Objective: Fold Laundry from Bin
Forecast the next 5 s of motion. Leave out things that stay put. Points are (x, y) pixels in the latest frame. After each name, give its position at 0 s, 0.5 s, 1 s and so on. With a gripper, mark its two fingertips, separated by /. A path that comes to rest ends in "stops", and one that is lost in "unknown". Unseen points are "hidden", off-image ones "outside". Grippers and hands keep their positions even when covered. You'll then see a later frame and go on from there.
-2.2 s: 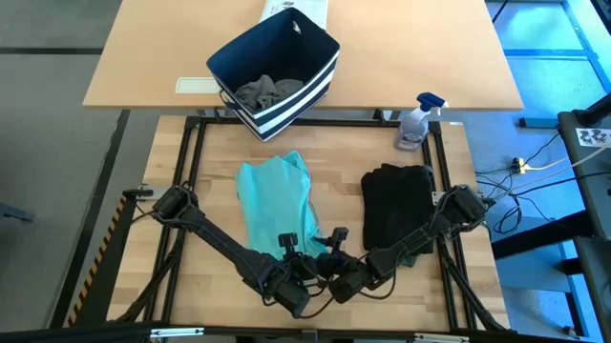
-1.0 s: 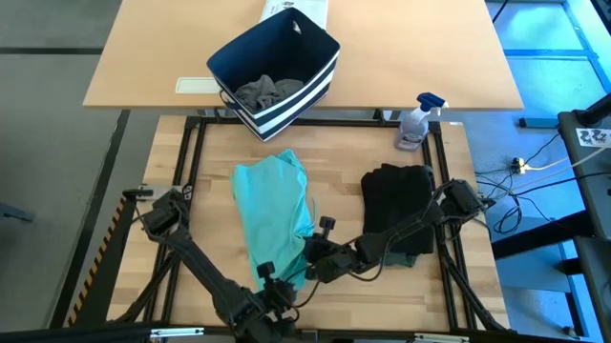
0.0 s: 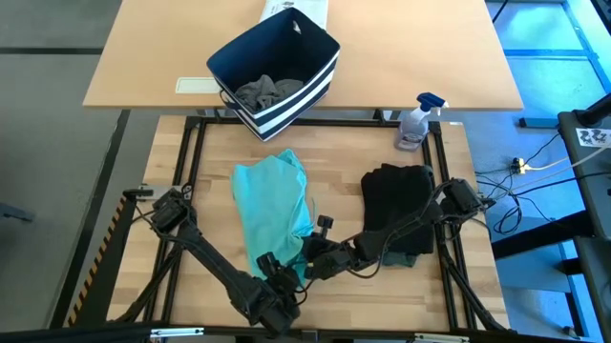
turquoise shorts: (274, 215) (273, 213) (274, 209) (277, 207) (278, 208) (279, 210) (280, 211) (280, 211) (281, 207) (289, 203) (295, 200)
robot's left gripper: (288, 270)/(295, 287) (294, 273)/(303, 289) (287, 266)/(296, 281) (263, 261)/(273, 275) (244, 257)/(256, 270) (252, 257)/(264, 269) (268, 273)/(279, 287) (275, 268)/(288, 281) (266, 259)/(279, 269) (252, 250)/(266, 260) (254, 249)/(265, 257)

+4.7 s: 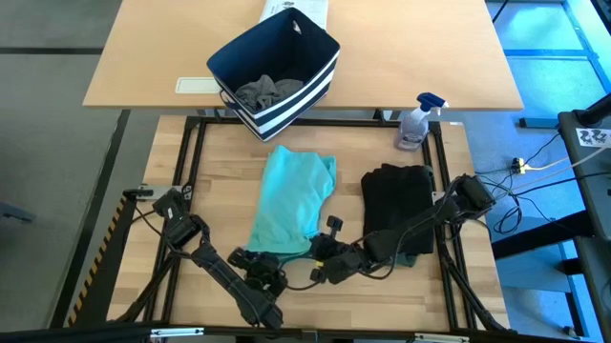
turquoise shorts: (292, 201) (296, 199) (299, 198) (301, 197) (302, 195) (304, 183) (305, 150) (304, 145) (304, 136) (301, 174) (297, 208)
robot's left gripper: (252, 250)/(266, 260) (257, 247)/(266, 254) (268, 251)/(272, 254) (262, 243)/(263, 243) (274, 230)/(275, 230) (269, 191)/(269, 191) (263, 146)/(263, 146) (273, 148)/(273, 148) (270, 124)/(270, 124) (277, 169)/(277, 169) (274, 256)/(274, 256)
robot's right gripper: (304, 244)/(305, 242) (308, 244)/(308, 242) (310, 242)/(310, 240) (310, 237)/(311, 235) (322, 221)/(322, 220) (332, 177)/(333, 176) (338, 128)/(338, 127) (337, 139)/(338, 138) (339, 115)/(340, 115) (336, 167)/(336, 167) (335, 240)/(335, 239)

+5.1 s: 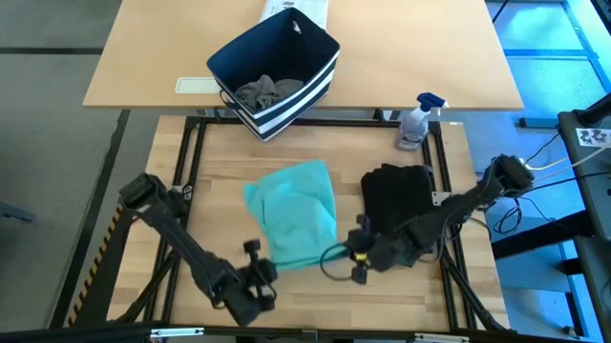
turquoise shorts: (296, 213) (296, 217) (297, 221) (297, 224) stops
robot's left gripper: (276, 269)/(276, 269) (277, 289)/(277, 289) (283, 280)/(283, 280) (285, 278)/(285, 278) (285, 278)/(285, 278) (286, 279)/(286, 280) (284, 283)/(285, 289) (286, 280)/(288, 288) (286, 279)/(288, 288) (287, 278)/(289, 287) (287, 286)/(286, 296)
robot's right gripper: (336, 250)/(336, 249) (333, 266)/(332, 256) (340, 288)/(336, 269) (330, 291)/(326, 274) (317, 296)/(312, 280) (308, 289)/(306, 281) (302, 283)/(301, 282) (306, 291)/(306, 288) (316, 280)/(314, 270) (312, 276)/(310, 258) (311, 271)/(310, 252)

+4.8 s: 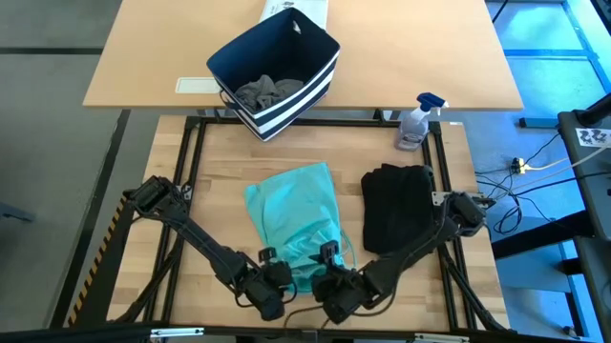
turquoise shorts: (297, 227) (296, 230) (296, 232) (296, 234) (297, 236) (298, 236) (298, 236) (299, 238) stops
robot's left gripper: (287, 278)/(288, 288) (289, 291)/(288, 301) (296, 288)/(294, 299) (299, 279)/(296, 296) (301, 266)/(299, 288) (300, 272)/(299, 295) (284, 258)/(288, 278) (292, 259)/(296, 279) stops
robot's right gripper: (312, 274)/(310, 256) (311, 271)/(309, 252) (312, 272)/(309, 254) (314, 272)/(311, 253) (327, 264)/(326, 246) (339, 274)/(337, 256) (343, 283)/(341, 264) (331, 270)/(331, 270) (344, 274)/(344, 272) (371, 282)/(369, 270) (370, 272)/(365, 256)

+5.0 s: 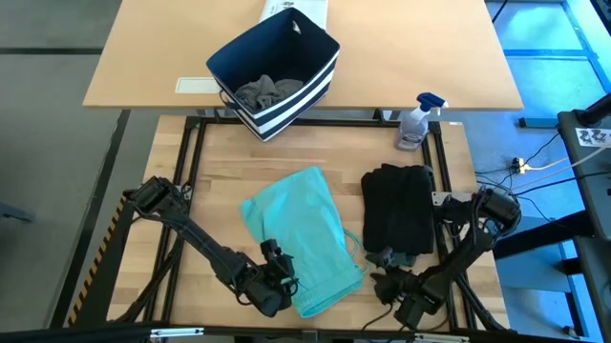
turquoise shorts: (302, 241) (300, 242) (299, 243) (297, 244) (296, 245) (294, 246) (292, 245) (290, 236) (287, 227) (285, 221) (285, 220)
robot's left gripper: (293, 259)/(298, 279) (295, 257)/(299, 277) (295, 257)/(299, 277) (294, 257)/(299, 277) (294, 257)/(299, 277) (294, 257)/(299, 277) (291, 265)/(291, 286) (285, 295)/(283, 318) (281, 265)/(285, 287) (274, 267)/(279, 288) (282, 275)/(288, 296)
robot's right gripper: (370, 272)/(365, 256) (356, 270)/(348, 259) (344, 279)/(338, 269) (343, 283)/(337, 275) (342, 292)/(335, 285) (333, 290)/(330, 287) (327, 284)/(327, 284) (310, 264)/(310, 263) (301, 252)/(301, 251) stops

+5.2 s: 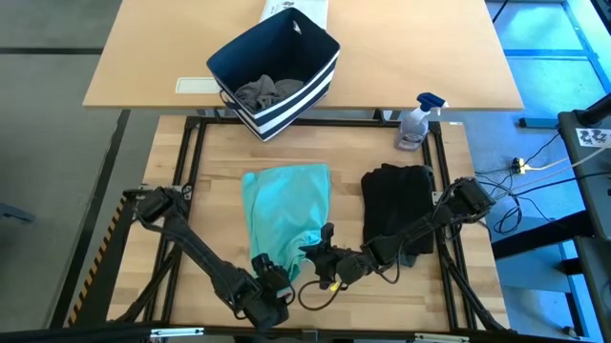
turquoise shorts: (284, 219) (286, 216) (287, 212) (288, 212) (292, 218) (304, 235) (311, 245) (318, 243) (323, 232) (320, 226) (321, 218)
robot's left gripper: (282, 276)/(288, 295) (281, 274)/(288, 292) (259, 258)/(266, 274) (259, 257)/(262, 264) (262, 266)/(263, 267) (274, 283)/(274, 284) (289, 292)/(289, 294) (302, 287)/(302, 288) (318, 244)/(318, 245) (304, 228)/(304, 229) (296, 216)/(296, 218)
robot's right gripper: (299, 249)/(299, 248) (299, 249)/(299, 248) (299, 249)/(299, 248) (300, 250)/(300, 249) (314, 273)/(312, 261) (327, 292)/(327, 274) (329, 294)/(330, 276) (352, 278)/(359, 261) (362, 264)/(370, 247) (364, 255)/(373, 238) (357, 241)/(366, 224)

